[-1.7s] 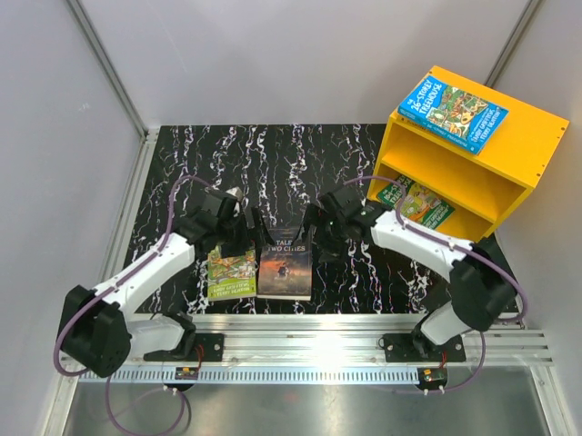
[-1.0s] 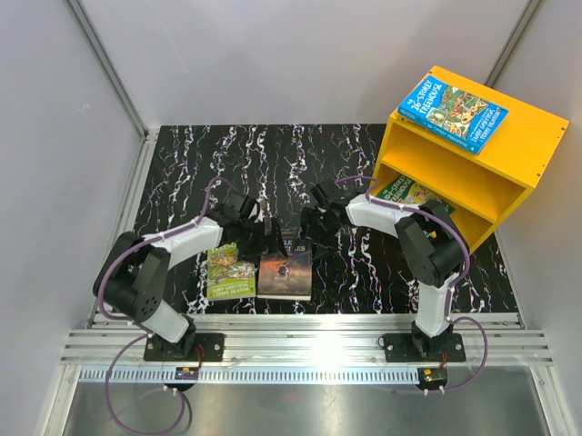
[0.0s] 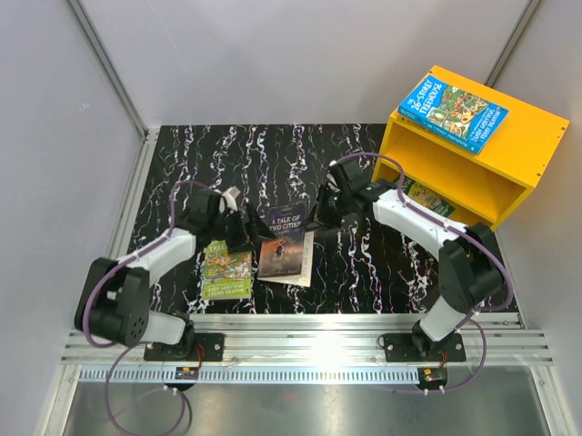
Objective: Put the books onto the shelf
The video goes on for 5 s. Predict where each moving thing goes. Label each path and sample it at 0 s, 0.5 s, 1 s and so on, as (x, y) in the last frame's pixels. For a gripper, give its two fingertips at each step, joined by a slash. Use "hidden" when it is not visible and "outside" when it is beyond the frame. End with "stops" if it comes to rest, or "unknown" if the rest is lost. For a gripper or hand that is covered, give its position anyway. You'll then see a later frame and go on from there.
dark A Tale of Two Cities book: (285, 243) (295, 240) (305, 236) (321, 232) (367, 221) (412, 211) (427, 205) (414, 208) stops
robot's left gripper: (256, 247)/(276, 237) (268, 240)/(278, 229) (274, 230)/(275, 228) (324, 237)/(326, 236) (394, 247)/(396, 245) (405, 212)/(407, 209) (422, 200)/(424, 196) (402, 215)/(418, 194) (410, 215)/(421, 192) (400, 231)/(409, 208) (390, 236)/(399, 212)
robot's right gripper: (304, 229)/(304, 229) (302, 220)/(302, 220) (306, 221)/(306, 221) (340, 201)/(362, 213) (417, 234)/(434, 247) (425, 243)/(445, 256) (449, 252)/(465, 266) (468, 258)/(477, 272) (467, 260)/(475, 276) (454, 263)/(464, 279) (448, 264)/(459, 280)

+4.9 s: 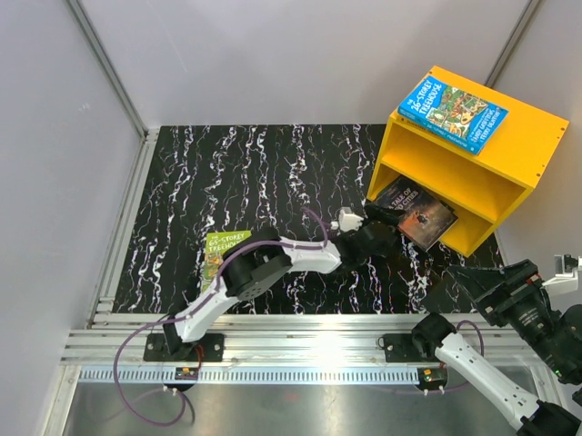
dark A Tale of Two Cities book: (416, 212) (414, 213) (412, 214) (411, 215) (411, 213) (412, 203) (411, 191) (411, 185) stops
yellow shelf: (467, 158) (467, 158) (467, 158) (467, 158) (467, 157) (469, 154) (469, 148) (468, 146) stops
blue Treehouse book: (453, 114) (453, 114) (453, 114) (453, 114) (453, 113) (454, 108) (453, 100) (452, 95) (451, 92) stops
dark green Treehouse book: (416, 202) hidden hidden hidden hidden hidden (415, 192) (414, 190) (413, 187) (413, 187) hidden
robot's left gripper: (393, 234)/(402, 211) (352, 240)/(363, 216) (271, 209)/(293, 192) (226, 213)/(254, 202) (228, 215)/(258, 206) (231, 218)/(262, 210) (233, 221)/(263, 213) (231, 221)/(262, 213) (222, 230)/(252, 220) (220, 230)/(250, 221) (188, 238)/(214, 220)
robot's right gripper: (450, 265)/(461, 280) (409, 268)/(416, 273) (381, 245)/(381, 245) (383, 242)/(383, 242) (402, 238)/(402, 238) (413, 231)/(413, 231) (411, 217)/(411, 217) (397, 212)/(397, 212) (392, 200)/(392, 200) (378, 190)/(381, 190) (298, 210)/(326, 211)

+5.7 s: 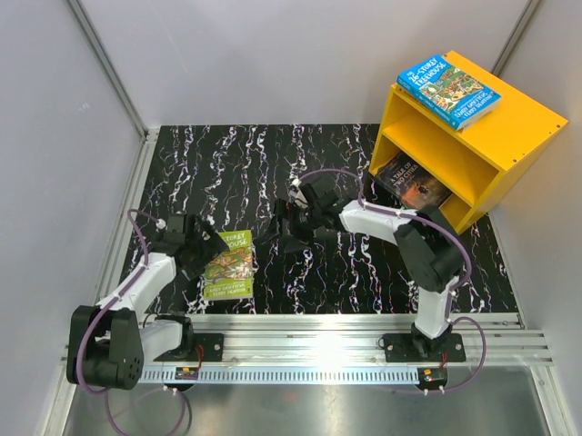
lime green Treehouse book: (228, 265) (239, 262) (248, 258) (256, 254) (260, 248) (264, 239) (265, 229) (278, 229) (315, 226) (377, 211) (408, 205)
robot's left gripper: (206, 268)/(228, 248) (222, 257)/(241, 238) (232, 253)/(252, 235) (238, 253)/(258, 236) (238, 258)/(258, 241) (236, 233)/(257, 223) (257, 210)/(266, 209) (270, 208)/(271, 208) (302, 210)/(304, 209) (376, 191)/(377, 188) (398, 187)/(400, 183)
robot's right gripper: (264, 243)/(286, 250) (251, 249)/(271, 259) (254, 249)/(276, 257) (258, 242)/(274, 248) (266, 248)/(271, 250) (272, 233)/(277, 234) (273, 222)/(277, 223) (294, 226)/(297, 226) (336, 194)/(364, 196) (427, 219)/(455, 228) (466, 217)/(490, 230)

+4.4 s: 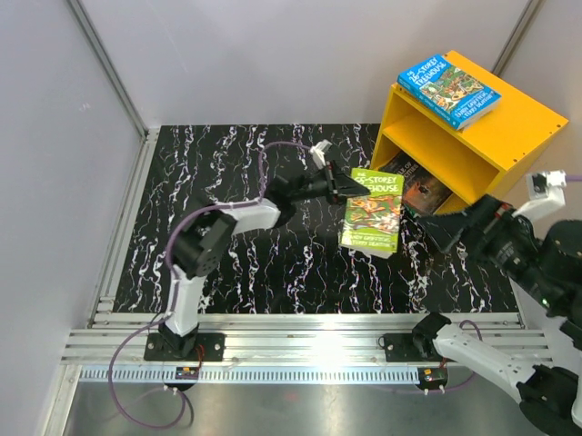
lime green Treehouse book: (372, 212) (408, 204) (406, 211) (411, 196) (413, 180) (416, 190) (411, 192) (414, 193) (421, 190) (415, 184) (410, 181)
robot's left gripper: (368, 193)/(369, 190) (399, 186)/(400, 183) (394, 196)/(397, 193) (397, 180)/(399, 176) (399, 168)/(402, 164) (396, 185)/(408, 166) (376, 192)/(392, 172) (379, 186)/(387, 175) (390, 182)/(392, 177) (384, 175)/(386, 170) (369, 171)/(380, 150)
robot's right gripper: (420, 215)/(449, 222) (464, 217)/(489, 230) (482, 223)/(501, 237) (493, 229)/(506, 243) (481, 227)/(497, 241) (486, 228)/(497, 244) (475, 229)/(489, 245) (464, 230)/(480, 246) (479, 235)/(489, 252) (477, 234)/(487, 251) (476, 231)/(485, 249)

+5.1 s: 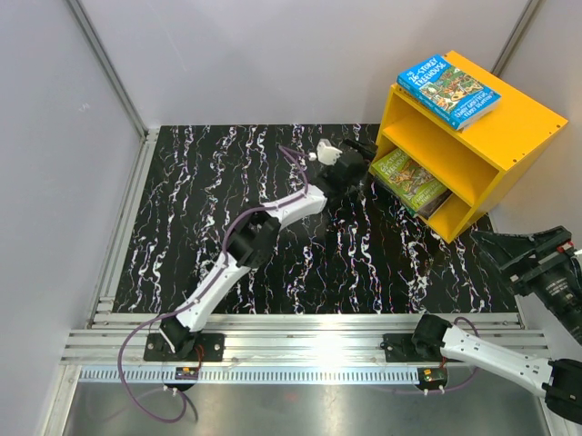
robot's left gripper: (361, 168)/(373, 146) (335, 172)/(356, 156) (253, 177)/(283, 169) (164, 211)/(194, 198) (167, 220)/(197, 214) (173, 217)/(202, 214) stops
robot's right gripper: (473, 230)/(482, 248) (444, 228)/(462, 244) (344, 224)/(380, 223) (324, 173)/(353, 179) (335, 191)/(364, 197) (340, 201)/(368, 208) (360, 182)/(389, 193) (397, 208)/(428, 218) (413, 205)/(442, 215) (403, 207)/(431, 212) (403, 207)/(431, 212)

